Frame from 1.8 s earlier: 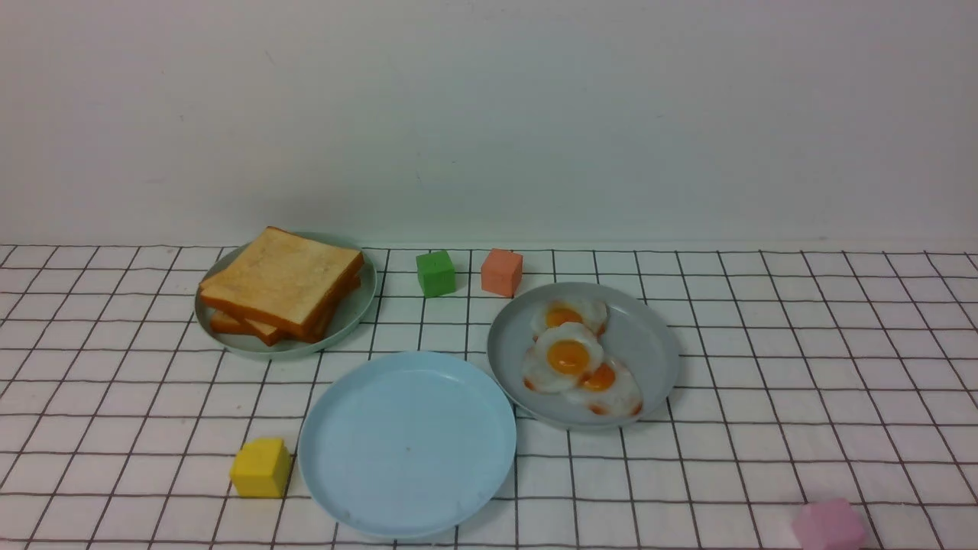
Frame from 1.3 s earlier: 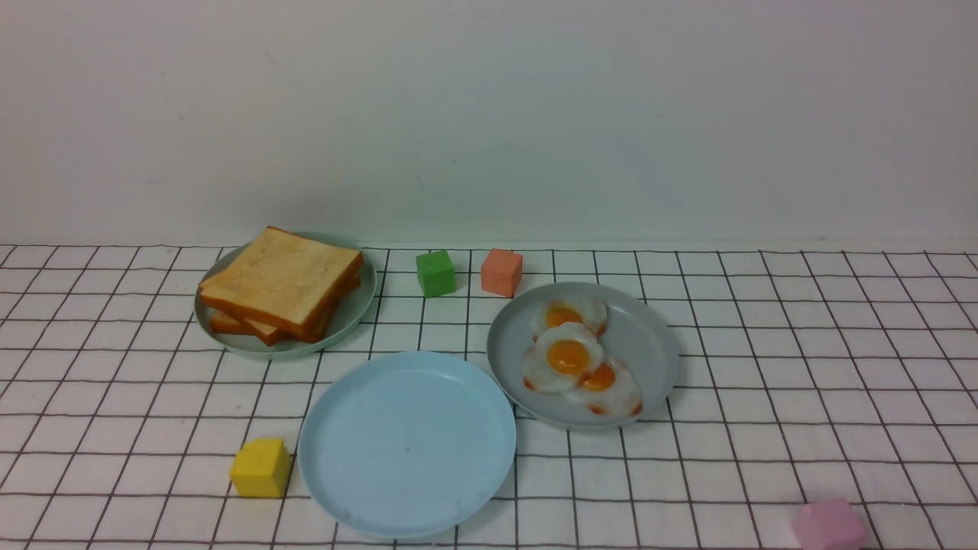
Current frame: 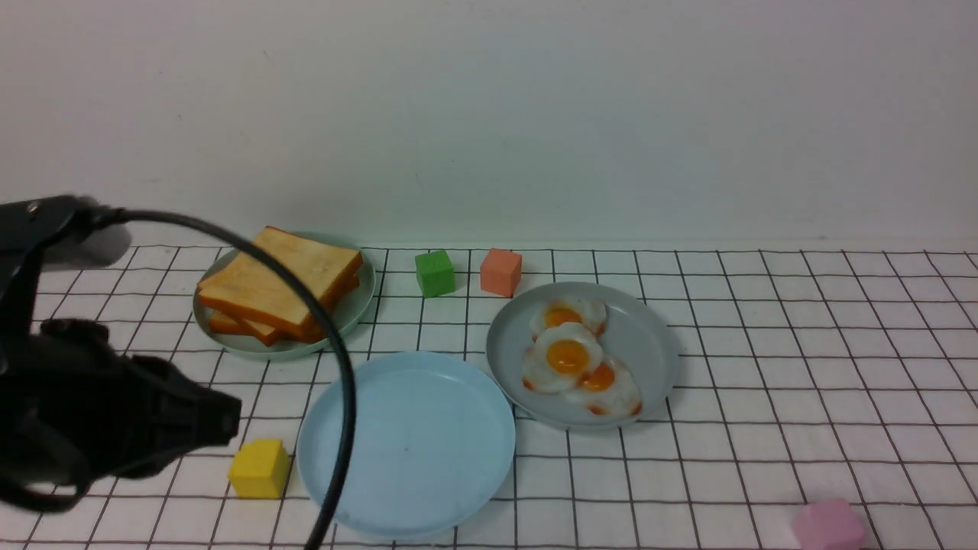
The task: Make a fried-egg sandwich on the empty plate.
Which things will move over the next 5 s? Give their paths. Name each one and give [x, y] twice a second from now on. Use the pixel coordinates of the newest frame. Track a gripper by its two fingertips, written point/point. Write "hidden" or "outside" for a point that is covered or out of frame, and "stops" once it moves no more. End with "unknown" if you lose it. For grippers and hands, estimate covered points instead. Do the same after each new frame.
toast slice: [281, 281] [281, 281] [281, 281] [279, 281] [275, 281] [281, 278] [326, 336] [399, 434] [413, 446] stops
robot's left gripper: [228, 421]/[229, 421] [273, 379]/[273, 379] [319, 266]/[320, 267] [314, 267]/[357, 286] [315, 267]/[336, 276] [316, 230]/[318, 231] [433, 394]/[436, 396] [455, 418]/[475, 435] [427, 310]/[465, 327] [197, 438]/[197, 438] [192, 427]/[192, 427]
robot's right gripper: outside outside outside outside outside outside outside outside [907, 416]/[915, 413] [680, 351]/[689, 350] [595, 334]/[623, 327]

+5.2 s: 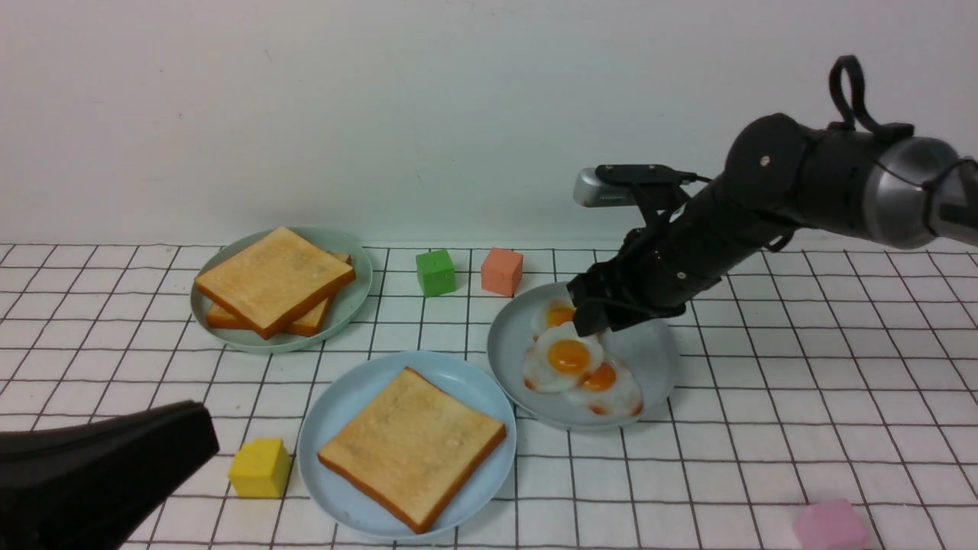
fried egg: [564, 357] [564, 357] [561, 359] [550, 368] [549, 370] [549, 370] [550, 371] [549, 369] [510, 374] [449, 385] [411, 426]
robot's left gripper: [205, 425]/[205, 425] [206, 424]/[206, 424] [206, 424]/[206, 424] [206, 424]/[206, 424] [207, 442]/[208, 442] [208, 453]/[209, 453] [208, 453]/[210, 455] [207, 454]/[211, 456] [204, 461]/[208, 464] [141, 431]/[146, 433] [77, 389]/[83, 389]
robot's right gripper: [577, 330]/[606, 323] [564, 333]/[592, 325] [562, 336]/[588, 329] [572, 347]/[584, 343] [586, 317]/[586, 317] [575, 344]/[593, 342] [550, 349]/[583, 344] [558, 345]/[573, 342] [588, 311]/[596, 310] [473, 323]/[480, 324] [419, 384]/[427, 386]

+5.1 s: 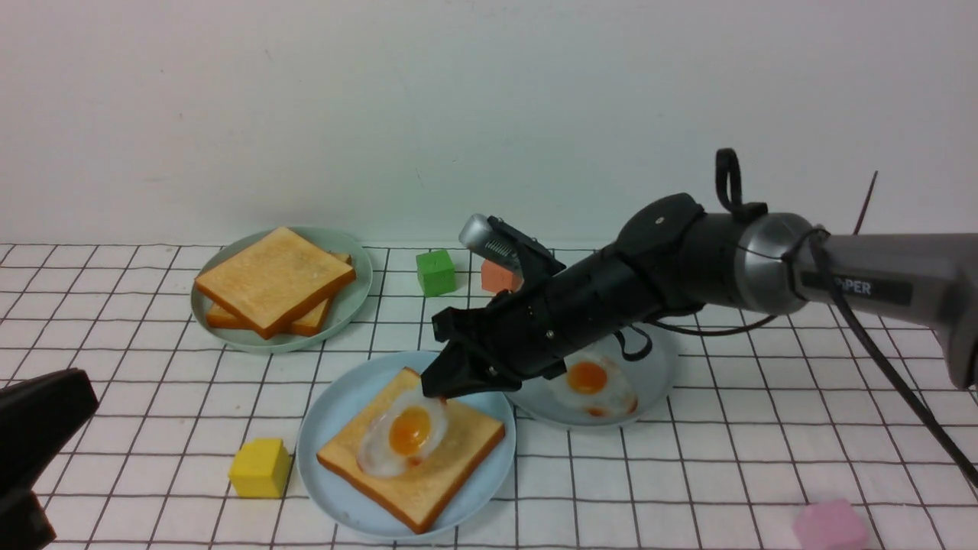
toast slice: [275, 281] [275, 281] [275, 281] [275, 281] [275, 281] [296, 293] [350, 324] [400, 407] [410, 426] stops
robot's left gripper: [77, 389]/[82, 389] [98, 413]/[104, 413] [325, 475]/[325, 475] [286, 307]/[286, 307] [276, 271]/[310, 289] [288, 299]/[308, 311] [337, 276]/[345, 280] [437, 437]/[445, 443] [430, 440]/[455, 459] [463, 358]/[499, 372] [238, 445]/[238, 445]
robot's right gripper: [420, 388]/[430, 390] [567, 331]/[597, 326] [810, 296]/[812, 296] [896, 343]/[899, 342] [885, 346]/[888, 345] [884, 369]/[887, 367] [890, 393]/[894, 391] [888, 401]/[893, 398] [885, 410]/[890, 405] [943, 407]/[951, 401] outside

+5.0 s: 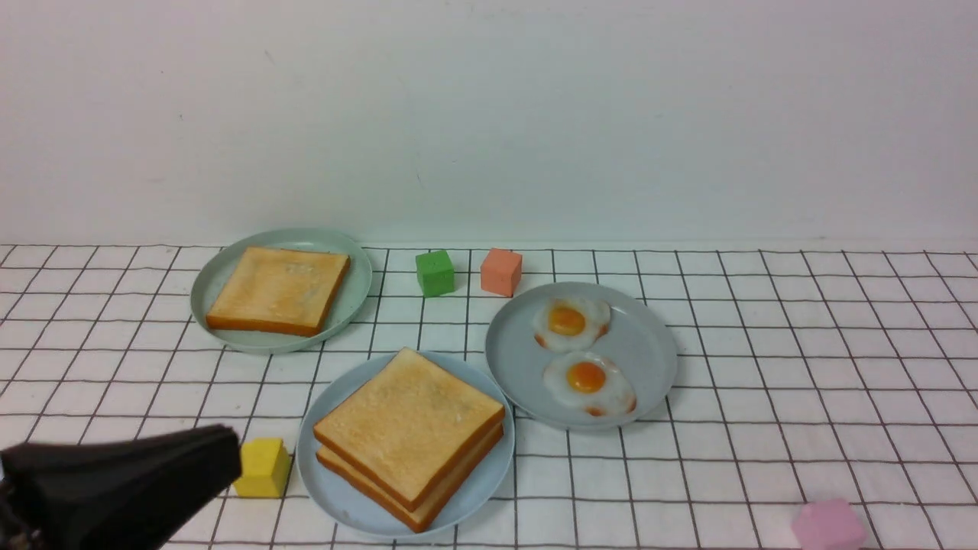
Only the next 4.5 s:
robot's left gripper: [238, 445]/[238, 445] outside outside outside outside outside [45, 522]/[50, 523] outside stops

